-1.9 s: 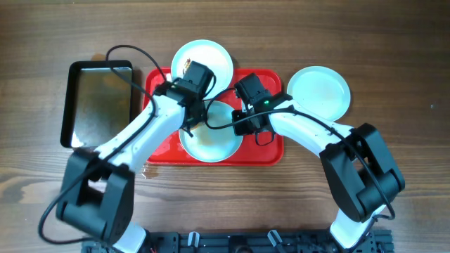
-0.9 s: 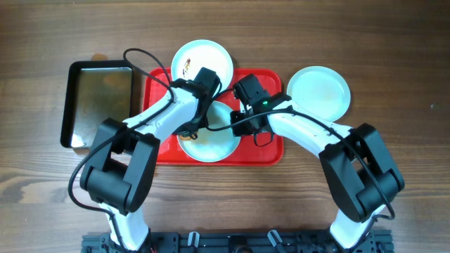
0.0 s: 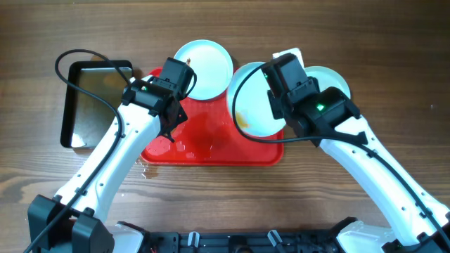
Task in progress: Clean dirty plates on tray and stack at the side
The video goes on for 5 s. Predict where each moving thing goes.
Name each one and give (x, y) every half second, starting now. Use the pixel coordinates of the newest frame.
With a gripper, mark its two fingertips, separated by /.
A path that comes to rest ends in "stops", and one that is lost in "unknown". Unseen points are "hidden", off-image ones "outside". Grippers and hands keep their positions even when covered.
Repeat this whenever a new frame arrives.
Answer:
light blue plate: (258, 99) (270, 81) (275, 89) (300, 90) (318, 93) stops
light blue plate: (202, 70) (202, 70) (202, 70) (202, 70) (202, 70) (202, 70) (202, 78) (203, 103) (204, 126) (199, 129) (192, 132)
green and orange sponge: (166, 129) (166, 129) (166, 129) (166, 129) (166, 129) (167, 129) (173, 131) (189, 132) (204, 132) (197, 134) (172, 134)
robot's left gripper: (162, 123)/(162, 122) (162, 123)/(162, 123) (162, 123)/(162, 123) (161, 124)/(161, 124) (162, 124)/(162, 124) (162, 124)/(162, 124) (165, 127)/(165, 127) (180, 119)/(180, 119) (204, 130)/(204, 130) (188, 132)/(188, 132) (163, 131)/(163, 131)
robot's right gripper: (293, 89)/(293, 89) (291, 70)/(292, 70) (288, 80)/(289, 80) (364, 87)/(365, 87) (296, 79)/(320, 90) (211, 77)/(236, 76) (226, 94)/(227, 94) (237, 119)/(238, 119) (232, 124)/(232, 124) (229, 127)/(229, 126) (225, 130)/(225, 130)

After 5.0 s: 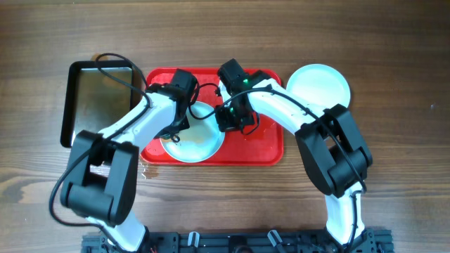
light blue plate: (192, 132) (197, 132) (199, 131) (198, 131) (220, 109) (274, 90) (273, 70) (296, 78) (321, 82) (319, 93) (319, 93)
green and orange sponge: (171, 134) (189, 141) (195, 142) (185, 132) (169, 140) (165, 141) (165, 141) (166, 141) (167, 138) (152, 131) (115, 122)
robot's left gripper: (162, 132)/(163, 132) (195, 137)/(195, 137) (177, 147)/(177, 147) (155, 133)/(155, 133) (160, 136)/(160, 136) (161, 136)/(161, 136) (162, 135)/(162, 135) (162, 136)/(162, 136) (162, 135)/(162, 134) (136, 108)/(136, 107) (88, 115)/(104, 95)
robot's right gripper: (225, 130)/(225, 130) (230, 128)/(230, 128) (230, 128)/(230, 128) (227, 130)/(228, 130) (248, 110)/(249, 110) (305, 73)/(306, 73) (285, 51)/(286, 51) (324, 71)/(324, 71) (345, 93)/(350, 96) (269, 103)/(284, 109) (235, 123)/(252, 124)

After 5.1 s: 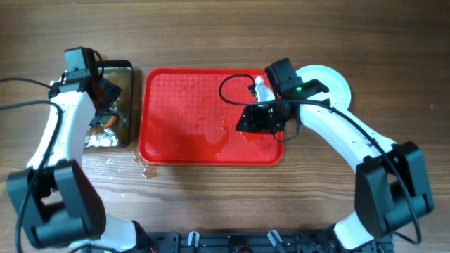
robot's left gripper: (93, 116)/(109, 95) (89, 133)/(112, 100) (88, 134)/(112, 101) (88, 134)/(112, 101) (88, 134)/(112, 101) (88, 134)/(112, 101) (88, 134)/(112, 101) (101, 129)/(133, 109) (130, 132)/(163, 131) (129, 134)/(162, 135) (120, 135)/(155, 134)
robot's right gripper: (238, 128)/(248, 129) (279, 190)/(307, 176) (297, 198)/(327, 188) (297, 171)/(333, 140) (301, 137)/(336, 125) (317, 131)/(357, 126) stops

